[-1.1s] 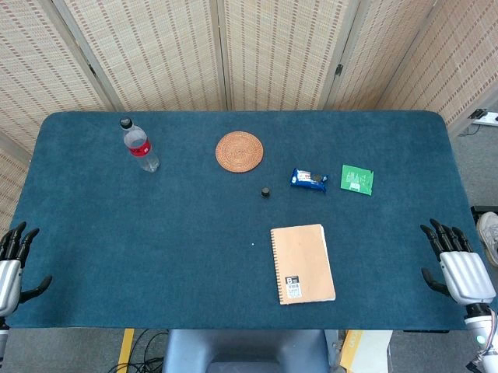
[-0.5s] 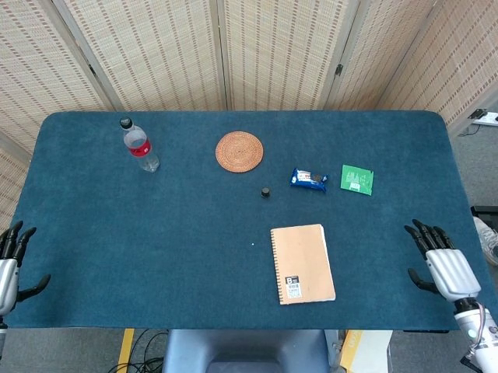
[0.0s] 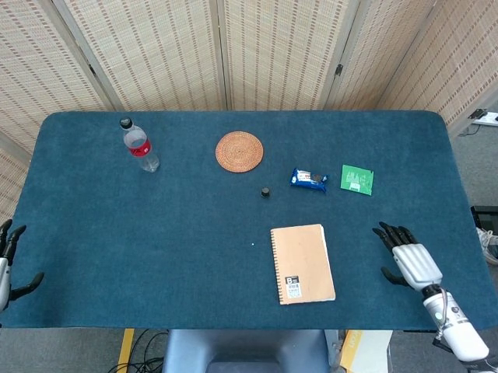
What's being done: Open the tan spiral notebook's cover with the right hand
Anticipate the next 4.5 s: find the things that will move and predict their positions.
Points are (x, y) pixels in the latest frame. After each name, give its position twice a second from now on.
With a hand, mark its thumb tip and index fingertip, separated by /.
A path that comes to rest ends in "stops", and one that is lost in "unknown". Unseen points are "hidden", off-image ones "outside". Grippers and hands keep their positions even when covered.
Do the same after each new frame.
tan spiral notebook: (303, 264) (303, 264) (303, 264) (302, 264) (296, 264) (282, 262) (271, 264) (251, 270) stops
left robot hand: (43, 274)/(25, 226) (31, 270)/(8, 224) (29, 269)/(3, 223) (27, 270)/(1, 224) (25, 269)/(0, 223) (16, 267)/(0, 222) (2, 266)/(0, 221) outside outside (34, 270)/(12, 224)
right robot hand: (382, 268)/(373, 228) (342, 256)/(330, 220) (332, 256)/(318, 221) (329, 257)/(315, 223) (323, 255)/(309, 220) (305, 252)/(288, 215) (269, 248)/(248, 213) (232, 250)/(210, 216) (272, 242)/(256, 204) (395, 246)/(395, 200)

